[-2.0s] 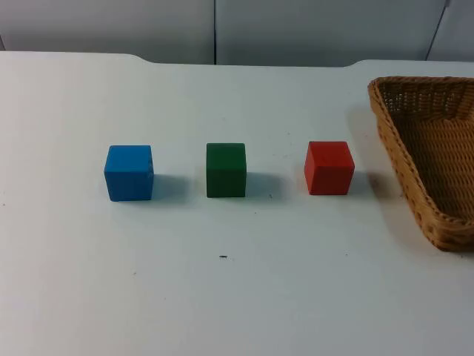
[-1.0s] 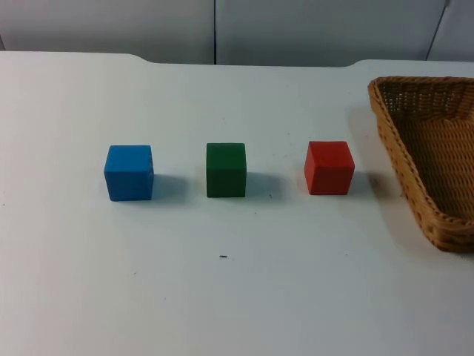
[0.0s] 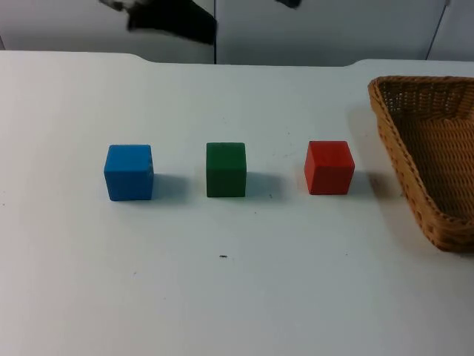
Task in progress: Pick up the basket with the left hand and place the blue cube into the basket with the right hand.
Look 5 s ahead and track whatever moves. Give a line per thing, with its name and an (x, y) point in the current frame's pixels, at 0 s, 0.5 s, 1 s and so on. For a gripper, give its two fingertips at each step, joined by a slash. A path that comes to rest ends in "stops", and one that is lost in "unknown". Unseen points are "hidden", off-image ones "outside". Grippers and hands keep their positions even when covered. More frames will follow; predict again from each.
wicker basket: (450, 157) (450, 157) (450, 157) (452, 157) (455, 158) (457, 158) (459, 158) (461, 159) (468, 171) (470, 122) (465, 78)
robot's left gripper: (237, 41)/(305, 12) (379, 112)/(456, 90) (416, 145)/outside (404, 153)/outside (426, 165)/outside (413, 183)/outside (414, 193)/outside (434, 197)/(462, 195) (449, 191)/(460, 189) (448, 140)/(459, 136) (434, 94)/(446, 89)

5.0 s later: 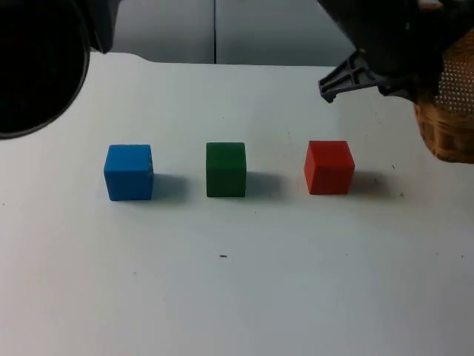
wicker basket: (465, 78) (416, 71) (341, 53) (222, 62) (138, 80) (89, 90) (45, 99) (22, 107) (16, 122) stops
robot's left gripper: (434, 94)/(446, 89) (379, 87)/(388, 79) (262, 55)/(271, 48) (108, 95)/(117, 89) (8, 54)/(18, 47) outside outside outside outside outside outside
robot's right gripper: outside outside outside outside outside outside (194, 32)/(264, 9) (164, 85)/(224, 55) (140, 114)/(191, 83) (119, 138)/(163, 104) (124, 178)/(161, 142)

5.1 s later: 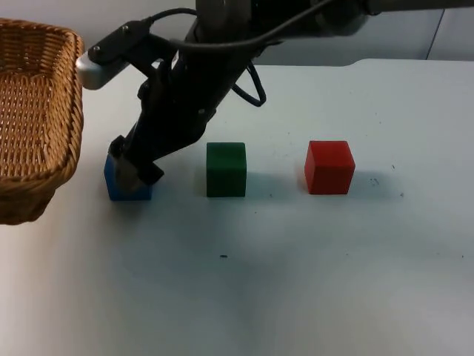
wicker basket: (16, 120) (16, 121) (16, 122) (15, 122) (16, 117) (17, 114) (18, 113) (20, 114) (24, 116) stops
blue cube: (130, 173) (130, 173) (128, 171) (127, 169) (146, 168) (139, 88) hidden hidden (4, 63) (2, 93) (34, 113)
robot's right gripper: (125, 183)/(161, 146) (123, 181)/(155, 141) (124, 196)/(153, 157) (128, 188)/(149, 163) (146, 187)/(167, 164) (140, 107)/(167, 85) outside outside outside/(22, 41) outside/(20, 73) outside/(18, 66)

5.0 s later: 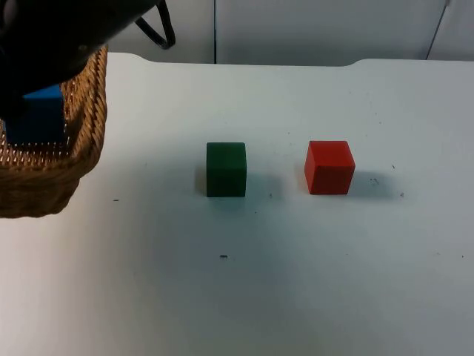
wicker basket: (25, 114) (27, 117) (32, 132) (49, 156) (59, 161) (52, 155) (48, 157) (45, 162) stops
blue cube: (34, 113) (45, 107) (56, 123) (82, 152) (97, 159) (89, 154) (83, 155) (81, 156) stops
robot's right gripper: outside/(18, 66) outside outside outside outside outside outside outside outside outside (265, 17)/outside

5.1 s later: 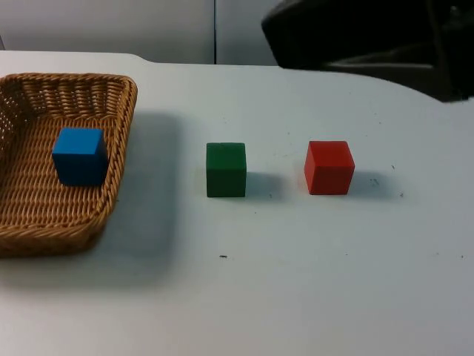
robot's right gripper: (285, 28)/outside (435, 148)/(468, 69) outside outside outside outside outside stops

